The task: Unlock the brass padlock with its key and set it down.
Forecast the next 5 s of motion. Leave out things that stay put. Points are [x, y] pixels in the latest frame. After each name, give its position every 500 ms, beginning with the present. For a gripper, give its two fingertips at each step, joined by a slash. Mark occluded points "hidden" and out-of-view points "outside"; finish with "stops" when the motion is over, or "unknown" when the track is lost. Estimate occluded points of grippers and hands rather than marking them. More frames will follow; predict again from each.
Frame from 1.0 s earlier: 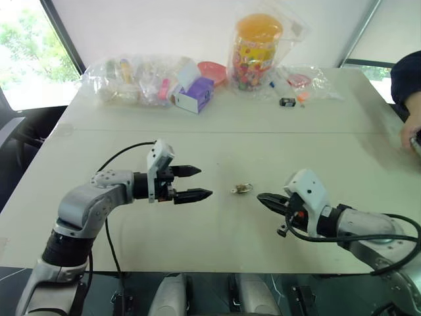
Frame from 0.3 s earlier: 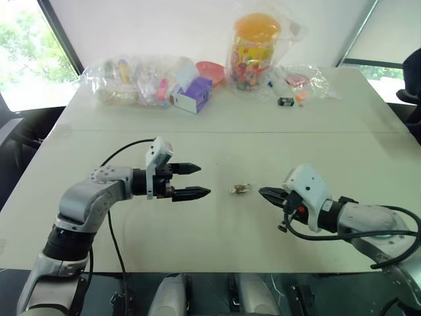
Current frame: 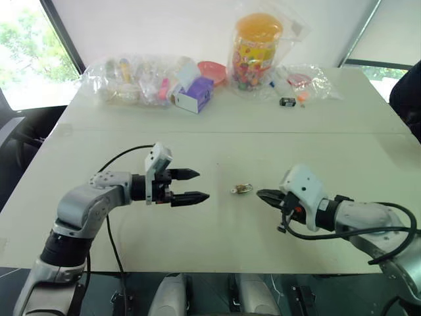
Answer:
brass padlock with key: [242, 189] [242, 189] [242, 189] [240, 190] [241, 185] [246, 169] [244, 169] [242, 170] [242, 172] [240, 179] [238, 185]
left gripper: [200, 174]/[210, 196] [205, 172]/[213, 194] [207, 170]/[217, 191] [206, 169]/[217, 191] [210, 167]/[221, 188] [224, 161]/[233, 180] [228, 160]/[236, 180] [232, 170]/[233, 174] [233, 172]/[233, 175] [233, 170]/[234, 172] [234, 168]/[235, 170]
right gripper: [258, 192]/[257, 194] [262, 172]/[253, 191] [248, 171]/[241, 194] [241, 180]/[238, 195] [240, 179]/[239, 190] [245, 163]/[244, 174] [243, 162]/[242, 174] [239, 163]/[239, 175] [239, 165]/[239, 178] [237, 172]/[237, 184] [235, 178]/[235, 190]

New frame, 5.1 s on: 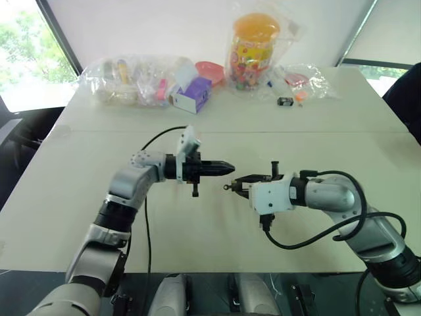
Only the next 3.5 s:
brass padlock with key: [237, 186] [240, 181] [239, 177] [236, 176] [231, 174] [233, 173] [238, 170] hidden
left gripper: [234, 167]/[235, 169] [231, 169]/[236, 175] [233, 172]/[242, 182] [235, 172]/[239, 178] [233, 171]/[234, 177] [235, 171]/[235, 176] [239, 168]/[241, 171] [245, 165]/[254, 171]
right gripper: [235, 180]/[234, 191] [236, 175]/[237, 187] [236, 171]/[237, 184] [240, 166]/[240, 177] [247, 158]/[243, 167] [242, 165]/[240, 168] [254, 184]/[252, 186] [266, 187]/[264, 189]

